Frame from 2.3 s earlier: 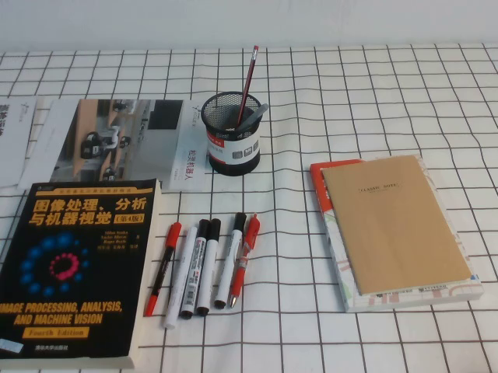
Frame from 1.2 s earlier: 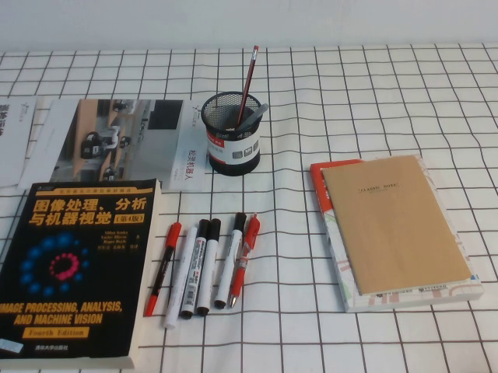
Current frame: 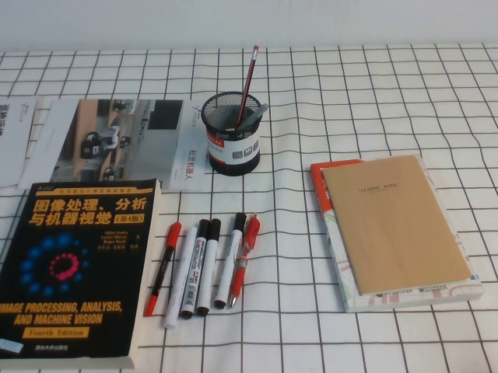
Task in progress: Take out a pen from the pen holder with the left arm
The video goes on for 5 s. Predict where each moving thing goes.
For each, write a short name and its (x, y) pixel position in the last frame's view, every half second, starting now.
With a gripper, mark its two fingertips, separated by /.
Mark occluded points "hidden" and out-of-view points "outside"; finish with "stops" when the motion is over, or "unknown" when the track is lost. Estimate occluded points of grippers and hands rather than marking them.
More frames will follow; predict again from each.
left gripper: outside outside outside (0, 183)/(48, 220) (117, 109)/(162, 141) (220, 78)/(253, 110) (240, 86)/(268, 113) (256, 94)/(278, 115) (258, 101)/(274, 115) (261, 90)/(270, 99) (244, 82)/(253, 90)

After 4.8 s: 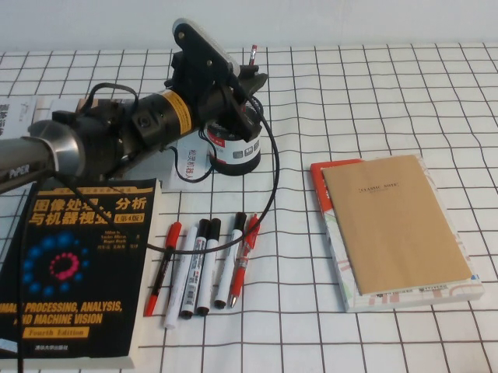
gray pen: hidden hidden hidden (150, 228) (160, 291) (166, 281) (171, 271) stops
left gripper: (258, 68)/(267, 76) (223, 104)/(232, 110) (189, 140)/(198, 144) (154, 176)/(163, 178) (162, 239)/(172, 240) (160, 220)/(177, 222) (157, 201)/(181, 204) (96, 158)/(136, 164) (20, 242)/(72, 235) (1, 325)/(42, 313) (0, 354)/(43, 341)

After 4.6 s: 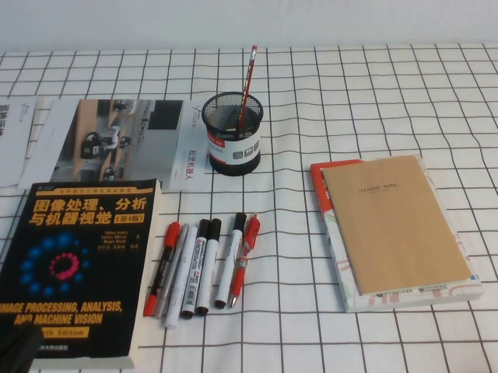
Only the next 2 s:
left gripper: (0, 340)/(38, 328) (0, 357)/(44, 344) (0, 368)/(47, 354) (0, 368)/(47, 354) outside

